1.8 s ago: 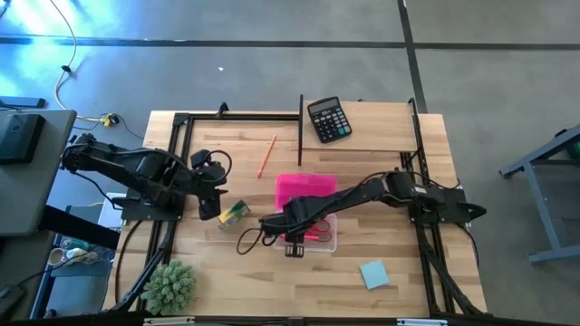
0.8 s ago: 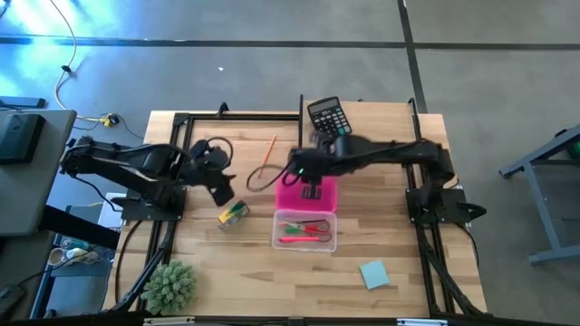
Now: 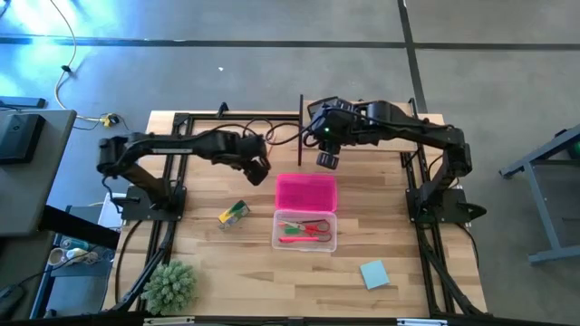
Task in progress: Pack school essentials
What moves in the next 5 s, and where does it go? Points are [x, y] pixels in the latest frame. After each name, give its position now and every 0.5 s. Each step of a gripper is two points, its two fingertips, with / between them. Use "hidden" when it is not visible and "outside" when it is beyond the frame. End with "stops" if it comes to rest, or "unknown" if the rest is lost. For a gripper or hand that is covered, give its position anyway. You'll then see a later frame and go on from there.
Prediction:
orange pencil: [266, 156] [266, 156] [266, 156] [266, 156] [267, 154] [269, 143] [274, 129] [289, 165] [306, 204] [308, 222] [307, 230]
robot's left gripper: [247, 160]/[254, 167] [257, 169]/[263, 175] [255, 169]/[261, 175] [258, 172]/[261, 176] [260, 174]/[260, 175] [254, 163]/[255, 163] [252, 146]/[253, 146] [269, 180]/[269, 180] [284, 219]/[284, 220] [284, 231]/[284, 233] [280, 230]/[280, 233]
robot's right gripper: [320, 141]/[323, 132] [323, 142]/[326, 133] [324, 142]/[326, 133] [324, 142]/[326, 133] [326, 143]/[328, 134] [327, 143]/[329, 134] [328, 136]/[331, 127] [334, 121]/[339, 113] [332, 132]/[337, 124] [330, 146]/[334, 137] [329, 155]/[333, 146]

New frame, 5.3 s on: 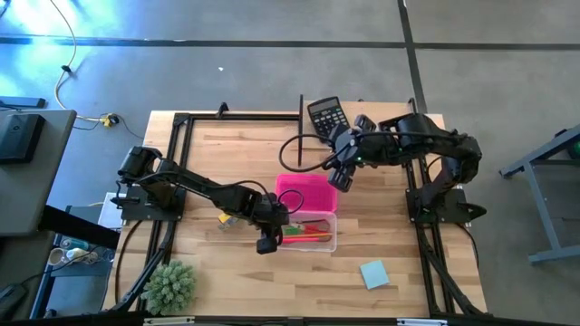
robot's left gripper: [280, 228]/[280, 234] [280, 229]/[279, 235] [269, 231]/[268, 235] [251, 215]/[251, 218] [235, 203]/[235, 205] [227, 202]/[227, 202] [227, 200]/[227, 200] [227, 200]/[227, 200] [226, 178]/[226, 178] stops
robot's right gripper: [329, 159]/[333, 150] [331, 181]/[334, 171] [341, 205]/[343, 196] [357, 219]/[361, 211] [366, 231]/[372, 225] [365, 230]/[371, 224] [364, 239]/[370, 233] [373, 259]/[377, 251] [375, 269]/[377, 256] [378, 277]/[378, 258] [379, 280]/[377, 260]

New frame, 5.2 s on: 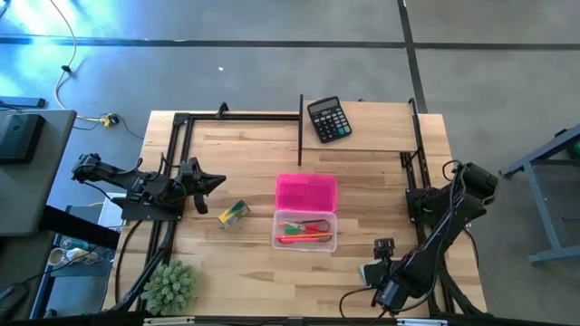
blue sticky note pad: [374, 274] [374, 274] [374, 274] hidden hidden [361, 266] [357, 263] [348, 253] hidden hidden hidden
robot's right gripper: [380, 282]/[376, 261] [381, 287]/[374, 261] [380, 285]/[372, 260] [375, 280]/[370, 259] [371, 278]/[369, 258] [364, 278]/[363, 258] [356, 275]/[357, 255] [348, 267]/[351, 246] [325, 241]/[327, 220] [317, 238]/[320, 219] [316, 235]/[318, 212]

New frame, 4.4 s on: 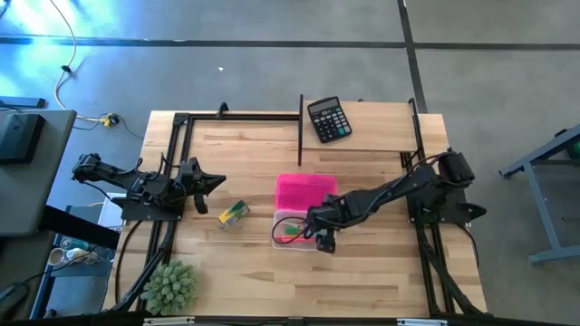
robot's left gripper: [226, 178]/[226, 178] [226, 178]/[226, 178] [226, 178]/[226, 178] [226, 178]/[226, 178] [225, 176]/[225, 176] [222, 169]/[222, 169] [221, 158]/[222, 162] [235, 159]/[242, 169] [244, 188]/[249, 198] [237, 200]/[244, 210] [234, 203]/[240, 213]
robot's right gripper: [317, 238]/[320, 220] [316, 237]/[318, 214] [316, 214]/[319, 189] [341, 197]/[346, 173] [349, 194]/[353, 171] stops

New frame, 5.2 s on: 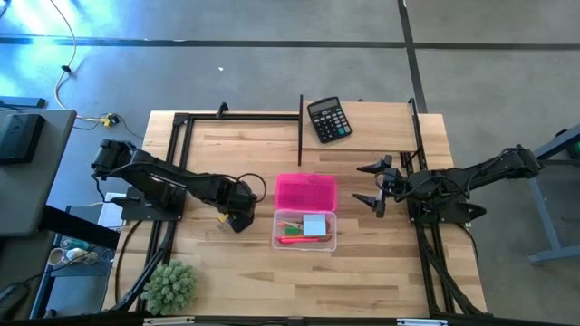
small yellow and green box: [234, 215] [237, 212] [270, 214] [297, 218] [299, 222] hidden hidden hidden hidden hidden [297, 216]
robot's left gripper: [234, 205]/[239, 213] [240, 206]/[241, 208] [275, 204]/[276, 207] [300, 213]/[301, 216] [300, 217]/[300, 220] [300, 213]/[300, 217] [300, 211]/[300, 215] [300, 214]/[301, 223] [302, 217]/[303, 228] [303, 213]/[303, 224] [297, 186]/[298, 195]

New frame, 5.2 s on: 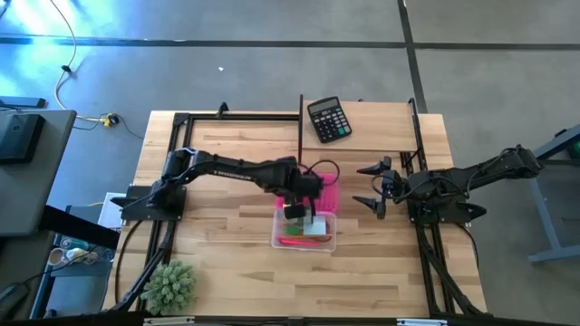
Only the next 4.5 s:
small yellow and green box: [297, 216] [297, 216] [297, 216] [297, 216] [297, 216] [297, 216] [297, 216] [297, 218] [296, 223] [295, 227]
robot's left gripper: [295, 184]/[296, 192] [296, 192]/[297, 199] [296, 199]/[297, 207] [299, 201]/[299, 208] [299, 201]/[299, 208] [299, 201]/[300, 209] [299, 201]/[300, 209] [299, 203]/[300, 210] [299, 207]/[299, 215] [299, 213]/[299, 221]
robot's right gripper: [352, 196]/[356, 172] [352, 196]/[356, 172] [352, 196]/[357, 172] [351, 211]/[350, 188] [340, 231]/[338, 210] [336, 240]/[334, 219] [333, 238]/[331, 226] [332, 231]/[332, 230] stops

